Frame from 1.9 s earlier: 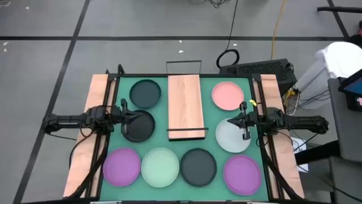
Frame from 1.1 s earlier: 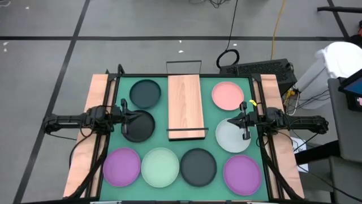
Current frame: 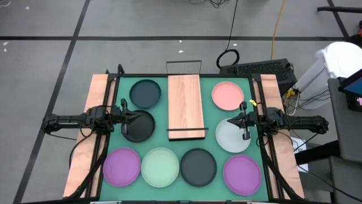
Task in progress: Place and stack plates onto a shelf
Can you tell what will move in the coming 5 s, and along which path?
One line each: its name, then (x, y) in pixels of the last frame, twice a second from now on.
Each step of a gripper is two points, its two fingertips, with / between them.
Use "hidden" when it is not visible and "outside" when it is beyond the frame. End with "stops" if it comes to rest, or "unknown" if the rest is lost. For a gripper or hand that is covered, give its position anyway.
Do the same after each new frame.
robot's left gripper: (142, 115)/(142, 115) (142, 115)/(142, 115) (142, 115)/(142, 115) (142, 115)/(142, 115) (142, 115)/(142, 115) (142, 115)/(142, 115) (142, 115)/(142, 115) (142, 115)/(142, 115) (142, 115)/(142, 116) (141, 114)/(141, 114) (138, 103)/(138, 104)
robot's right gripper: (227, 121)/(227, 121) (227, 121)/(227, 121) (227, 121)/(227, 121) (229, 117)/(229, 117) (226, 110)/(226, 110) (223, 102)/(223, 102) (223, 101)/(223, 101) (223, 106)/(223, 106) (220, 109)/(220, 109) (226, 105)/(226, 105) (228, 109)/(228, 109)

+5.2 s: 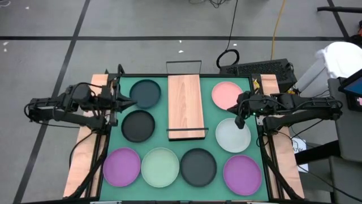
robot's left gripper: (139, 102)/(139, 102) (145, 109)/(145, 109) (148, 112)/(148, 113) stops
robot's right gripper: (228, 110)/(228, 110) (223, 114)/(223, 114) (221, 130)/(221, 130) (225, 143)/(225, 143) (219, 147)/(224, 145) (212, 152)/(218, 150) (209, 158)/(216, 155) (210, 158)/(215, 155) (209, 159)/(211, 157) stops

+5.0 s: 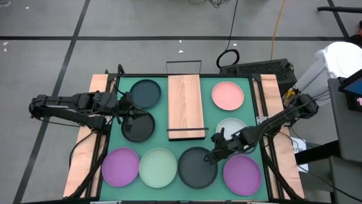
dark gray plate: (198, 168) (198, 165) (194, 144) (187, 104) (185, 83) (183, 74) (181, 80) (183, 80) (184, 80) stops
robot's right gripper: (211, 157)/(211, 157) (213, 156)/(213, 156) (208, 141)/(208, 141) (202, 102)/(202, 102) (202, 78)/(202, 78) (196, 76)/(196, 76) (195, 81)/(195, 82) (196, 81)/(196, 81) (198, 81)/(198, 81) stops

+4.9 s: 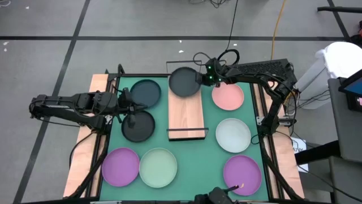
robot's left gripper: (148, 106)/(148, 107) (148, 106)/(148, 106) (148, 106)/(148, 106) (146, 108)/(146, 108) (145, 113)/(145, 113) (145, 120)/(145, 125) (150, 135)/(149, 143) (153, 146)/(152, 154) (154, 146)/(153, 154) (157, 148)/(156, 153) (158, 151)/(158, 151)
robot's right gripper: (198, 82)/(198, 82) (197, 83)/(200, 83) (199, 81)/(202, 81) (202, 85)/(205, 86) (207, 94)/(210, 94) (214, 109)/(217, 109) (213, 116)/(215, 117) (213, 120)/(215, 120) (215, 118)/(217, 118) stops

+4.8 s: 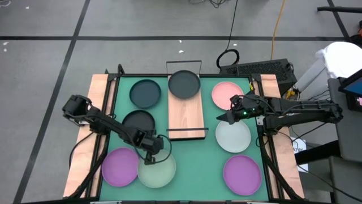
light green plate: (157, 168) (161, 157) (165, 145) (169, 134) (177, 114) (182, 100) (182, 107) (185, 112) (187, 116) stops
robot's left gripper: (158, 150)/(158, 152) (156, 149)/(156, 149) (155, 143)/(155, 143) (163, 114)/(163, 114) (163, 88)/(163, 88) (167, 92)/(167, 92) (167, 100)/(167, 101) (170, 106)/(170, 106) (171, 111)/(171, 111) (170, 110)/(171, 111) (168, 111)/(171, 111)
robot's right gripper: (217, 118)/(219, 117) (217, 116)/(219, 115) (217, 114)/(219, 114) (218, 112)/(220, 112) (218, 111)/(220, 111) (218, 111)/(220, 111) (218, 107)/(220, 107) (220, 106)/(223, 106) stops

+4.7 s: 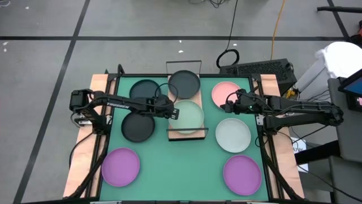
pink plate: (228, 96) (228, 96) (228, 96) (228, 96) (228, 96) (228, 96) (225, 92) (221, 87) (217, 78) (209, 72) (197, 72)
robot's left gripper: (169, 110)/(172, 111) (162, 108)/(165, 109) (157, 110)/(160, 110) (153, 108)/(156, 109) (153, 113)/(156, 114) (154, 117)/(156, 118) stops
robot's right gripper: (221, 106)/(223, 106) (221, 106)/(224, 107) (228, 105)/(231, 106) (237, 107)/(240, 110) (235, 107)/(238, 112) (236, 107)/(238, 111) (236, 107)/(236, 107) (228, 99)/(228, 100) (224, 90)/(224, 90) (220, 83)/(220, 83) (208, 82)/(208, 82)

